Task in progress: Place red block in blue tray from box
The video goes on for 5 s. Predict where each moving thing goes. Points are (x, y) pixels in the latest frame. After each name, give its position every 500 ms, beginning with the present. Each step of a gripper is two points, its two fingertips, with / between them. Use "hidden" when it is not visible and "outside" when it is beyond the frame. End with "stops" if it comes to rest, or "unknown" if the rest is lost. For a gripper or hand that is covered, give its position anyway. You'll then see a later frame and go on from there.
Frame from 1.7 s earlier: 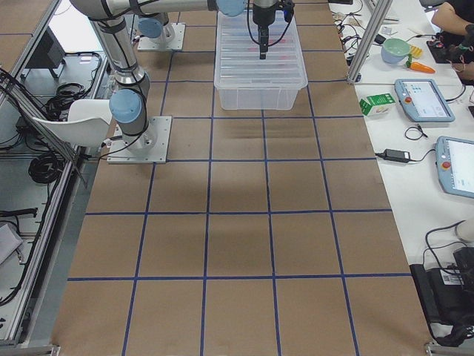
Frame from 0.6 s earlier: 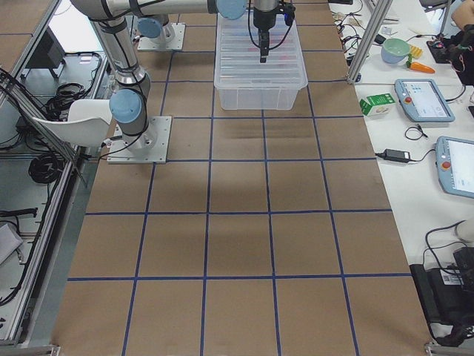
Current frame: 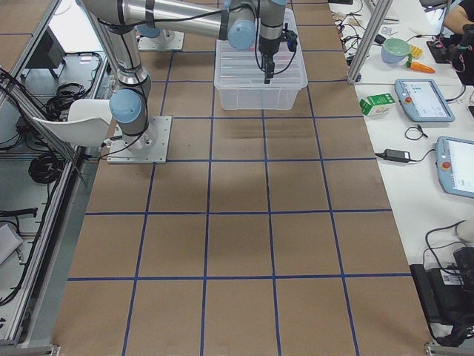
clear plastic box lid: (258, 44) (258, 44) (259, 51) (259, 58) (259, 63) (259, 68) (259, 71) (259, 75) stops
right gripper: (267, 84)/(267, 80) (270, 97)/(270, 94) (272, 108)/(272, 104) (275, 117)/(275, 114) (276, 125)/(276, 122) (276, 131)/(276, 127) (274, 136)/(274, 132) (273, 141)/(273, 137) (273, 135)/(273, 132) (270, 119)/(270, 115) (266, 101)/(266, 97)

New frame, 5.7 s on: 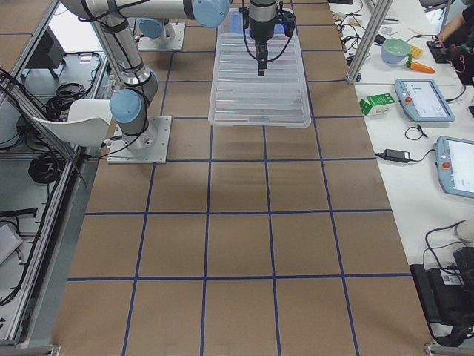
right gripper: (261, 76)/(261, 73) (261, 75)/(261, 72) (261, 72)/(261, 69) (263, 69)/(263, 66) (265, 66)/(265, 63) (265, 66)/(265, 63) (265, 66)/(265, 63) (265, 65)/(265, 62) (267, 75)/(267, 72) (269, 86)/(269, 83) (267, 110)/(267, 107)
left gripper: (255, 24)/(255, 22) (256, 29)/(256, 27) (256, 33)/(256, 30) (256, 33)/(256, 30) (256, 31)/(256, 29) (257, 26)/(257, 24) (257, 21)/(257, 19) (259, 14)/(259, 12) (261, 10)/(261, 8) (262, 7)/(262, 5) (263, 7)/(263, 5)

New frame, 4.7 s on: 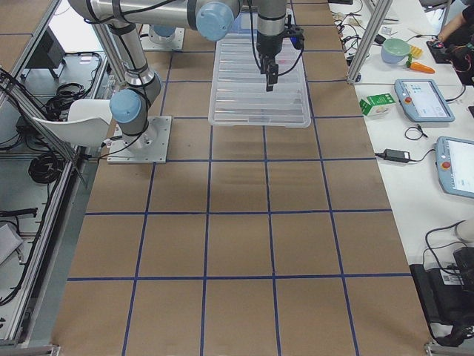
clear plastic box lid: (258, 76) (258, 76) (258, 76) (258, 76) (259, 74) (259, 66) (259, 58) (259, 49) (258, 45) stops
right gripper: (270, 91)/(270, 88) (265, 124)/(265, 120) (261, 148)/(261, 144) (258, 150)/(258, 146) (257, 147)/(257, 144) (261, 136)/(261, 132) (264, 124)/(264, 120) (266, 111)/(266, 108) (267, 99)/(267, 96) (269, 88)/(269, 84) (270, 76)/(270, 73)

